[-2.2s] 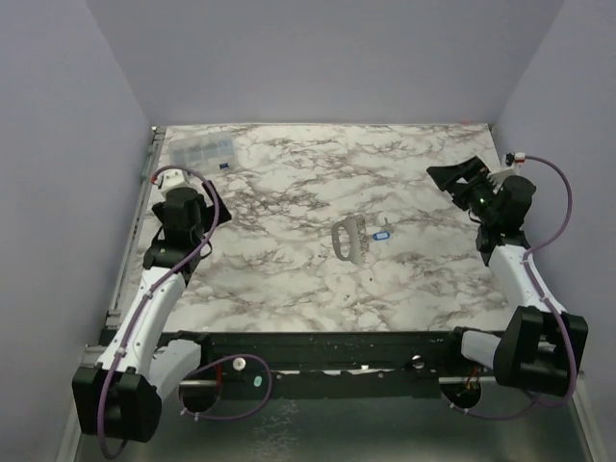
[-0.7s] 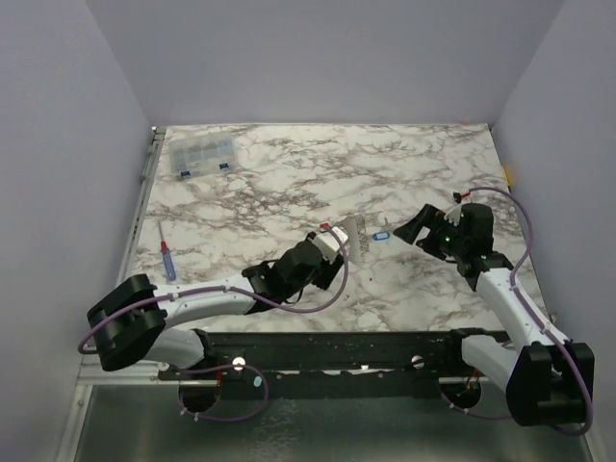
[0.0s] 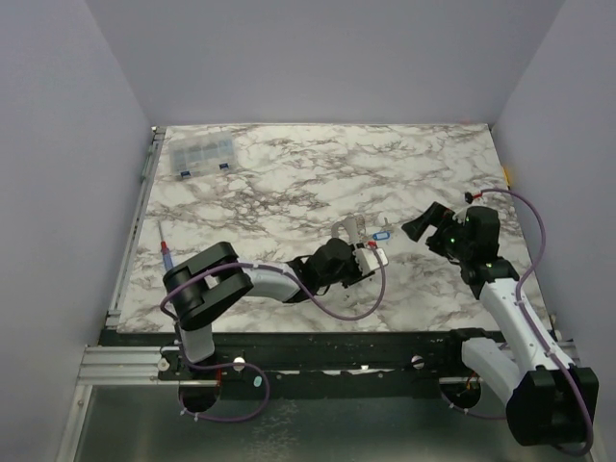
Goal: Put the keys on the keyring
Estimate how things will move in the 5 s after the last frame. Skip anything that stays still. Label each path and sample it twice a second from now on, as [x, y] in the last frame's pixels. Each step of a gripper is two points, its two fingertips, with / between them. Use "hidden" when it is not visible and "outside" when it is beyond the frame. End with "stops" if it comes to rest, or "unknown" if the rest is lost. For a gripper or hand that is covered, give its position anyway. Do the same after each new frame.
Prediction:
robot's left gripper: [364, 259]/[368, 268] [365, 252]/[367, 257] [366, 254]/[367, 257] [362, 249]/[364, 254] [359, 240]/[364, 255] [367, 239]/[368, 245] [364, 237]/[366, 250] [362, 241]/[364, 254] [367, 246]/[368, 253] stops

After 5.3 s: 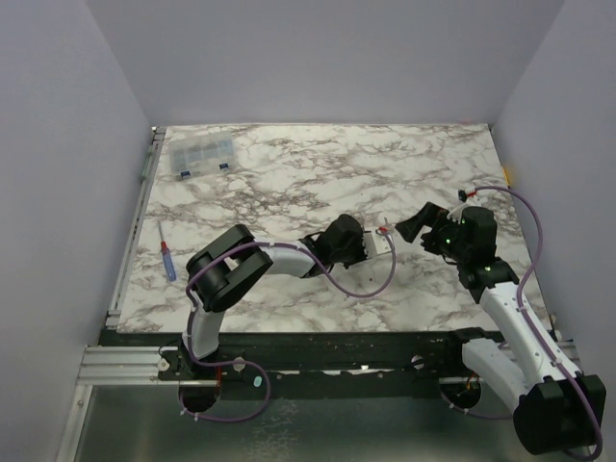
metal keyring holder plate with rings: [350, 239] [350, 239] [349, 238] [346, 237] [331, 254] [332, 269] stops
robot's left gripper: [365, 247]/[366, 252] [365, 250]/[365, 250] [360, 236]/[360, 236] [349, 220]/[349, 220] [332, 234]/[332, 234] [329, 251]/[329, 251] stops
robot's right gripper: [398, 225]/[422, 235] [398, 225]/[422, 235] [395, 225]/[418, 234] [382, 221]/[398, 214] [379, 241]/[383, 218] [352, 249]/[352, 228] [341, 251]/[341, 237] [336, 254]/[336, 245] stops

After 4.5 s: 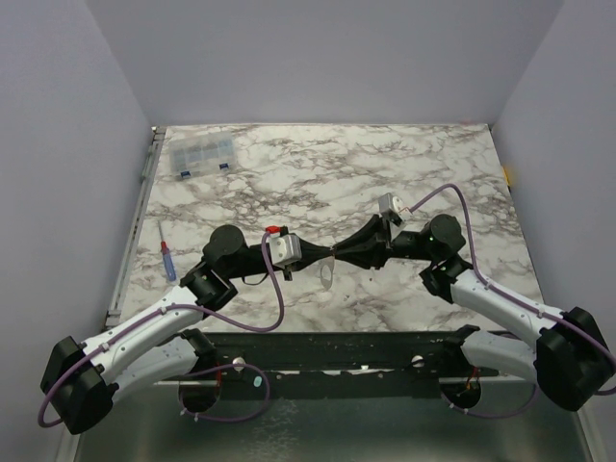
robot's right gripper: [332, 255]/[332, 248] [332, 253]/[332, 247] [334, 254]/[334, 244] [334, 257]/[335, 241] [335, 253]/[336, 244] [336, 250]/[336, 248] [339, 257]/[341, 237] [338, 255]/[339, 239] [336, 252]/[337, 240] [335, 251]/[335, 245] [336, 252]/[336, 251]

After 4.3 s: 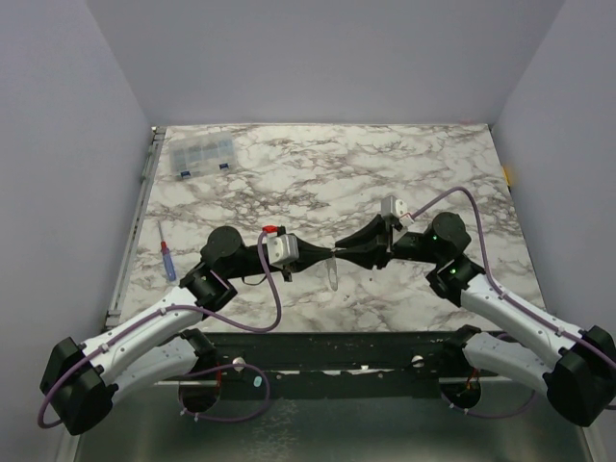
metal keyring holder plate with rings: [332, 269] [332, 263] [331, 256] [331, 245] [335, 240] [338, 235] [332, 255] [329, 288] [330, 298] [327, 298] [323, 297]
robot's left gripper: [333, 253]/[333, 253] [334, 253]/[334, 253] [329, 238]/[334, 261] [315, 218]/[330, 249] [322, 206]/[331, 210] [336, 219]/[343, 217] [324, 209]/[338, 215] [310, 235]/[317, 252] [320, 259]/[322, 276] [327, 271]/[327, 283] [327, 271]/[327, 284]
robot's right gripper: [335, 251]/[335, 243] [336, 251]/[336, 250] [337, 250]/[337, 250] [338, 229]/[338, 229] [345, 216]/[345, 216] [345, 220]/[345, 220] [344, 242]/[344, 242] [335, 271]/[335, 271] [334, 279]/[334, 279] stops

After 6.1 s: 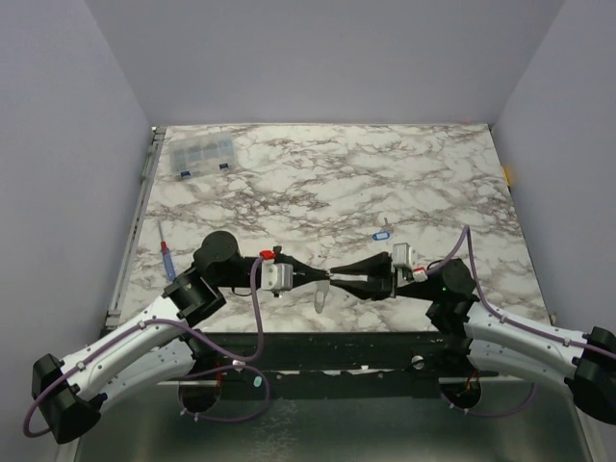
metal keyring holder plate with rings: [321, 293] [314, 271] [318, 274] [318, 277] [319, 281] [320, 282] [320, 282] [321, 277] stops
robot's left gripper: [328, 274]/[328, 274] [320, 265]/[320, 265] [320, 273]/[320, 273] [319, 274]/[319, 274] [320, 274]/[320, 274] [321, 272]/[321, 272] [321, 272]/[321, 272] [320, 264]/[321, 270] [319, 265]/[319, 265] stops
robot's right gripper: [329, 284]/[330, 270] [334, 287]/[337, 263] [322, 268]/[326, 250] [322, 272]/[324, 259] [322, 276]/[324, 265] [320, 277]/[321, 269] [321, 273]/[321, 271] [322, 270]/[322, 269] [321, 270]/[322, 267] [320, 276]/[321, 262] [319, 269]/[320, 260]

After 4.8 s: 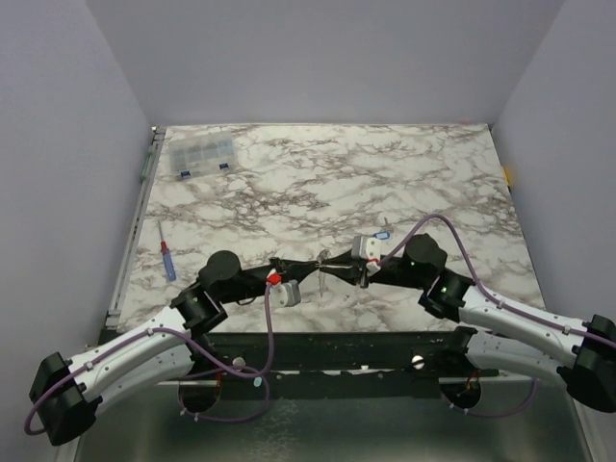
robot's left gripper: [320, 264]/[320, 264] [320, 263]/[320, 263] [320, 267]/[320, 267] [316, 256]/[319, 272] [310, 249]/[312, 256] [315, 254]/[316, 258] [307, 243]/[312, 256] [312, 252]/[315, 262] [317, 260]/[319, 266] stops
robot's right gripper: [320, 269]/[321, 263] [318, 269]/[320, 259] [319, 266]/[319, 266] [321, 261]/[321, 261] [322, 259]/[322, 259] [321, 260]/[321, 260] [322, 260]/[322, 260] [322, 260]/[322, 260] [322, 261]/[322, 261] [321, 261]/[322, 261] [322, 266]/[332, 238]

